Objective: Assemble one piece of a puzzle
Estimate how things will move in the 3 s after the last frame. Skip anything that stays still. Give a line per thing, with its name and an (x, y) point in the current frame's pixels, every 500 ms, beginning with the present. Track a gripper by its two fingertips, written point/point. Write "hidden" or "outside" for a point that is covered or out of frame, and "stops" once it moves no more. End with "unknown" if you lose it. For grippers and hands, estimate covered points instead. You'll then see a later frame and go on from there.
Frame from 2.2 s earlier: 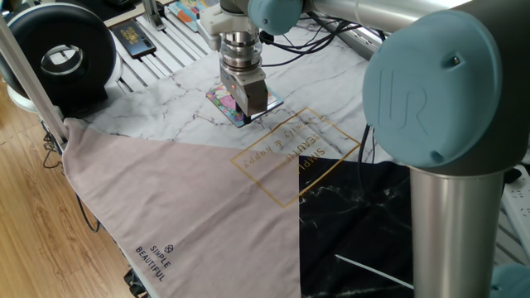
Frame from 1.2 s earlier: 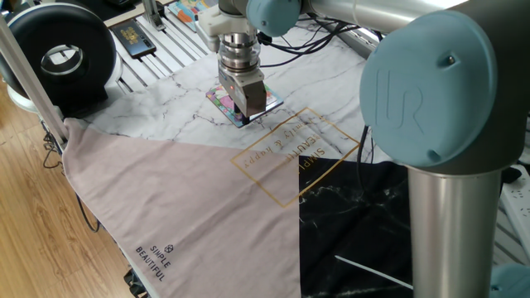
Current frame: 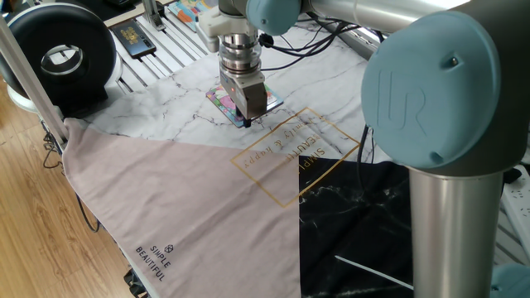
gripper: (247, 124)/(239, 113) (246, 124)/(239, 113) (247, 123)/(240, 113) (248, 119)/(242, 109) (229, 83)/(229, 81) (233, 59)/(235, 58) (241, 53)/(243, 52)

